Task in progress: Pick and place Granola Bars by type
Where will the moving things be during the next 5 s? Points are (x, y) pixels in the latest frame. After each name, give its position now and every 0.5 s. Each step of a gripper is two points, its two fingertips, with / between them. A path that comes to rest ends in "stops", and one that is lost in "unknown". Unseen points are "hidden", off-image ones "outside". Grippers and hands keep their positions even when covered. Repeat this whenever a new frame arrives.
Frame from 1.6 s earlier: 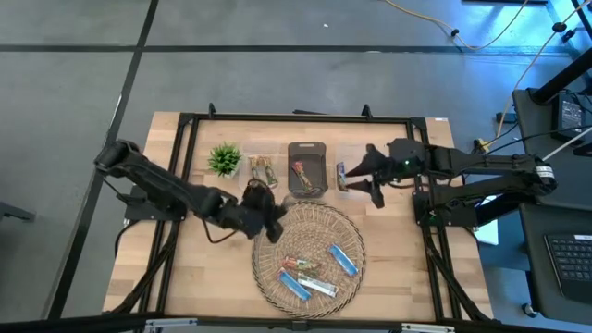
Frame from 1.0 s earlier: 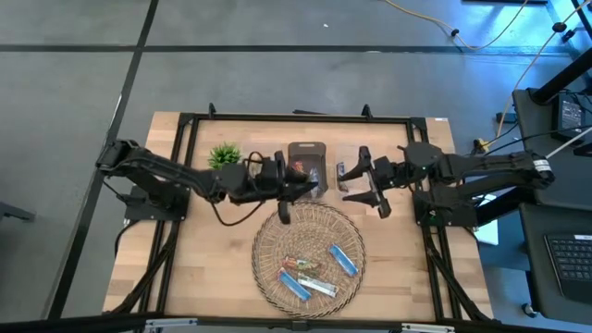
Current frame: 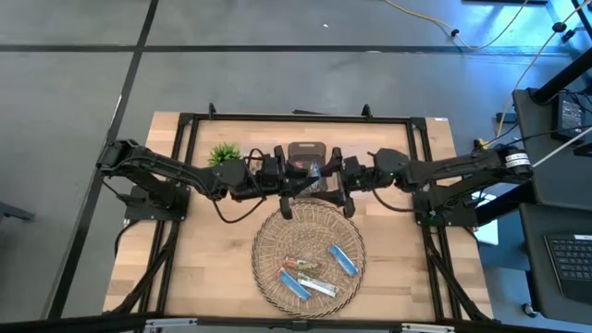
blue and silver granola bar: (314, 178) (314, 177) (314, 177) (331, 164) (344, 157) hidden (353, 175) stops
robot's left gripper: (317, 172)/(318, 176) (317, 172)/(318, 176) (316, 169)/(318, 182) (297, 178)/(299, 190) (293, 178)/(295, 191) (291, 169)/(294, 182) (289, 158)/(293, 170) (289, 155)/(293, 168) (292, 162)/(295, 174) (292, 169)/(295, 181) (290, 170)/(294, 181)
robot's right gripper: (310, 195)/(307, 177) (308, 192)/(307, 182) (308, 190)/(307, 182) (324, 170)/(327, 165) (346, 172)/(352, 170) (349, 183)/(355, 181) (349, 186)/(356, 185) (351, 178)/(363, 176) (339, 180)/(347, 172) (341, 229)/(344, 215) (346, 253)/(352, 242)

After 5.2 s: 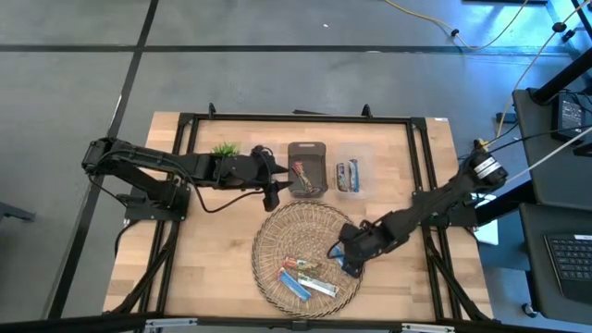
blue granola bar: (343, 260) hidden hidden (348, 260) (339, 230) (325, 180) (318, 163) (315, 168) (313, 174) stops
robot's left gripper: (289, 171)/(293, 182) (285, 173)/(290, 183) (285, 173)/(289, 184) (283, 174)/(287, 184) (279, 174)/(283, 184) (275, 176)/(278, 187) (275, 174)/(278, 186) (275, 174)/(277, 186) (275, 174)/(277, 186) (277, 175)/(279, 187) (291, 196)/(290, 209)
robot's right gripper: (344, 261)/(350, 249) (339, 263)/(345, 251) (340, 261)/(346, 251) (343, 260)/(345, 255) (337, 249)/(340, 244) (315, 183)/(318, 180) (312, 166)/(316, 163) (309, 173)/(313, 171) (308, 175)/(312, 173) (306, 169)/(314, 164) (314, 174)/(320, 165)

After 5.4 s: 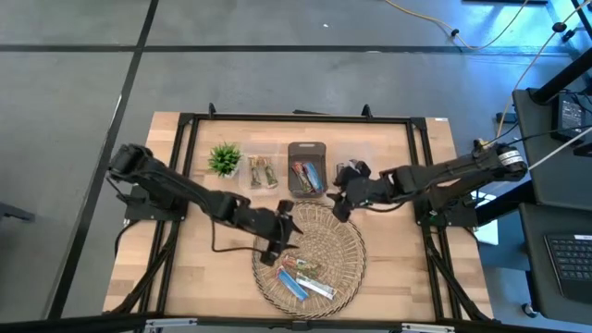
green and red granola bar: (301, 265) (301, 265) (301, 265) (301, 263) (300, 262) (303, 228) (311, 172) stops
robot's left gripper: (303, 234)/(299, 247) (300, 251)/(297, 263) (298, 257)/(295, 268) (296, 255)/(294, 266) (296, 258)/(295, 263) (304, 231)/(305, 237) (304, 179)/(307, 181) (304, 177)/(308, 179) (304, 176)/(308, 179) (305, 173)/(311, 178) (318, 200)/(320, 208)
robot's right gripper: (328, 195)/(334, 185) (332, 209)/(337, 198) (333, 210)/(338, 199) (333, 210)/(338, 199) (333, 210)/(338, 199) (336, 206)/(342, 195) (349, 182)/(358, 174) (349, 183)/(357, 174) (349, 183)/(357, 174) (348, 186)/(356, 177) (344, 206)/(348, 193)

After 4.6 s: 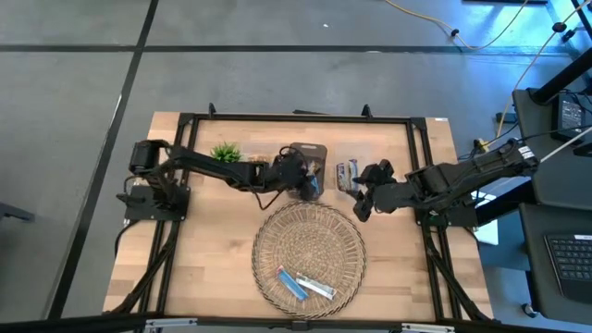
white and silver granola bar: (315, 286) (315, 286) (315, 286) (315, 286) (315, 286) (315, 286) (315, 286) (316, 286) (317, 284) (318, 263) (302, 210)
robot's left gripper: (309, 172)/(315, 177) (318, 210)/(318, 218) (314, 230)/(313, 240) (312, 237)/(309, 253) (313, 240)/(310, 256) (320, 268)/(314, 283) (315, 273)/(309, 287) (311, 272)/(305, 285) (309, 276)/(306, 283) (311, 258)/(309, 265) (294, 207)/(294, 214)
robot's right gripper: (347, 191)/(354, 181) (343, 209)/(347, 197) (331, 234)/(334, 221) (329, 241)/(331, 228) (329, 240)/(332, 227) (335, 236)/(340, 225) (340, 232)/(346, 222) (339, 233)/(345, 223) (339, 233)/(345, 223) (340, 234)/(346, 224) (353, 218)/(360, 209)

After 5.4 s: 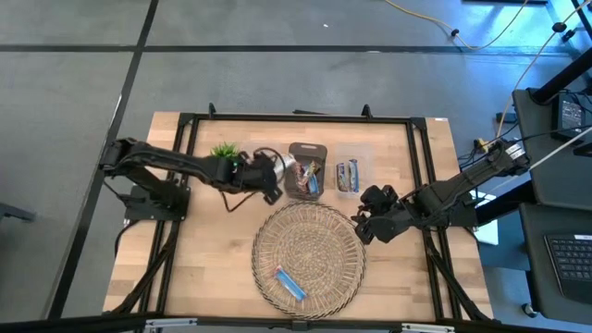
white and silver granola bar: (279, 166) (265, 168) stops
robot's left gripper: (270, 173)/(274, 177) (256, 171)/(261, 173) (257, 171)/(262, 173) (259, 170)/(267, 173) (267, 174)/(274, 181) (252, 203)/(257, 213) (247, 213)/(251, 223) stops
robot's right gripper: (352, 218)/(359, 209) (352, 218)/(359, 209) (352, 218)/(359, 209) (349, 220)/(356, 210) (328, 226)/(331, 212) (288, 262)/(291, 246) (283, 288)/(288, 275) (286, 289)/(292, 276) (288, 289)/(293, 277) (288, 289)/(293, 278) (289, 286)/(291, 282)

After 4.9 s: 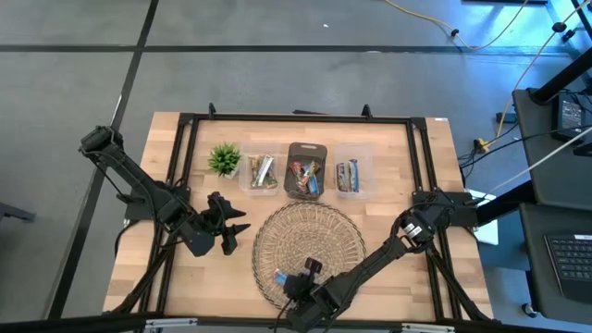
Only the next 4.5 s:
blue granola bar with orange end: (291, 284) (294, 254) (305, 196) hidden hidden hidden hidden (299, 166) stops
robot's left gripper: (246, 215)/(250, 225) (246, 221)/(249, 231) (246, 226)/(248, 236) (248, 220)/(251, 230) (249, 210)/(254, 220) (250, 209)/(255, 219) (250, 208)/(255, 217) (250, 206)/(255, 215) (250, 211)/(255, 221) (257, 208)/(259, 219)
robot's right gripper: (290, 286)/(292, 281) (286, 264)/(289, 260) (311, 200)/(315, 198) (317, 170)/(320, 168) (309, 165)/(312, 162) (302, 170)/(305, 168) (302, 166)/(305, 165) (302, 169)/(305, 167) (302, 172)/(308, 167) (321, 198)/(324, 190)

